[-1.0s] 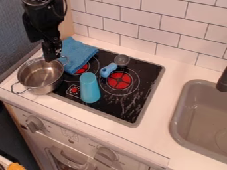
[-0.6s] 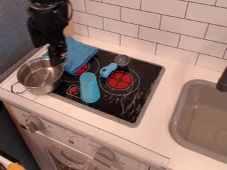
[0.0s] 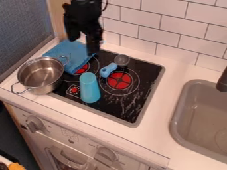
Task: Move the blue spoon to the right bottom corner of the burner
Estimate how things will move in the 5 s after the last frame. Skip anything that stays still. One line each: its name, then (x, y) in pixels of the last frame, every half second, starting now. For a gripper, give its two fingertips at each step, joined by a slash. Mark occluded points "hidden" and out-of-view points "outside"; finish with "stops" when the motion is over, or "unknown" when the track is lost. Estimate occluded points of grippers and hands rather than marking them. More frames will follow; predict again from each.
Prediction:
blue-handled spoon with gray bowl: (115, 66) (115, 66) (115, 66) (112, 65) (110, 65) (111, 63) (116, 45) (125, 54) (128, 78) (131, 102) (134, 122)
black robot gripper: (73, 40)/(92, 55) (89, 53)/(107, 66) (103, 66)/(118, 79) (103, 67)/(113, 76) (103, 68)/(108, 74) (104, 65)/(110, 71) (109, 48)/(115, 54) (117, 58)/(123, 65) (119, 80)/(124, 89) (120, 103)/(126, 112) (122, 118)/(128, 132)

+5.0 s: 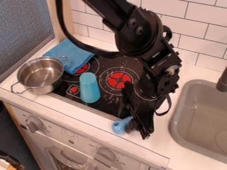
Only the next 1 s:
black robot gripper: (122, 118)/(128, 132) (122, 114)/(131, 134) (123, 96)/(137, 118)

